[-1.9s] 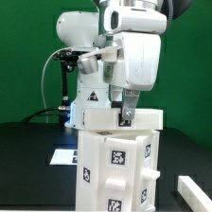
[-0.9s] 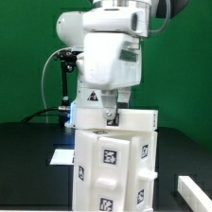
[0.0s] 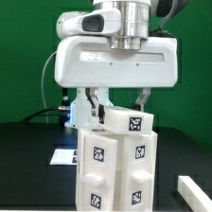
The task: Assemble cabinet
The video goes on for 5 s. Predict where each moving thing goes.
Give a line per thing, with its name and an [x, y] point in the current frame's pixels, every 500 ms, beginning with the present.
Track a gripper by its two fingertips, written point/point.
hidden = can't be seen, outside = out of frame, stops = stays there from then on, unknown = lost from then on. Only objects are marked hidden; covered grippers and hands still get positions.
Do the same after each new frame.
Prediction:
white cabinet top: [121, 120] [117, 121] [116, 121] [121, 120] [125, 120] [129, 120] [132, 120] [136, 121] stops
white cabinet body with doors: [116, 172] [115, 171] [116, 171] [120, 171] [124, 172] [128, 172] [129, 171] [132, 171] stops
gripper: [102, 115]/[133, 114] [101, 116]/[135, 115] [104, 115]/[136, 116] [110, 115]/[134, 116] [123, 115]/[135, 118] [131, 115]/[131, 118] [138, 114]/[128, 119] [145, 100]/[137, 103] [138, 99]/[150, 102] [133, 100]/[162, 99] [127, 98]/[167, 95]

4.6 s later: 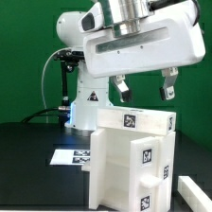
gripper: [131, 100]/[163, 98] [129, 98]/[170, 94] [132, 100]/[170, 94] [138, 105]/[163, 98] [139, 109]/[158, 101] [133, 120]/[153, 112] [127, 120]/[148, 112] [128, 119]/[147, 112] [122, 119]/[150, 113] [120, 117]/[154, 115] [122, 116]/[155, 115]

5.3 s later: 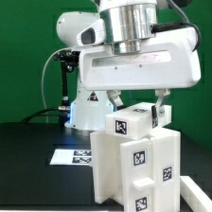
white cabinet top: [139, 121] [153, 120] [165, 120] [168, 122] stops
white cabinet body with doors: [137, 172] [148, 172] [157, 173] [158, 174] stops
gripper: [125, 116]/[155, 116] [144, 113]/[161, 117] [156, 113]/[166, 117] [157, 104]/[171, 107] [152, 101]/[183, 102] [153, 97]/[193, 95] [164, 95]/[201, 93] [168, 97]/[195, 93] [176, 98]/[184, 93] [184, 100]/[172, 95] [177, 112]/[158, 104]

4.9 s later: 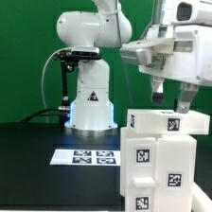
white cabinet top: [168, 122] [168, 122] [168, 122] [166, 122] [164, 122] [163, 122] [163, 122] [163, 122] [159, 123] [160, 122] [162, 121]
white cabinet body with doors: [158, 174] [158, 174] [158, 174] [154, 174] [151, 174] [148, 174] [150, 172] [150, 171] [150, 170] [152, 170] [156, 171]
gripper: [180, 110]/[159, 103] [172, 113]/[156, 105] [171, 122]/[157, 112] [167, 119]/[156, 111] [160, 118]/[161, 111] [150, 117]/[166, 112] [144, 116]/[171, 113] [144, 114]/[177, 114] [147, 114]/[180, 115] [152, 113]/[179, 116] [158, 112]/[176, 117]

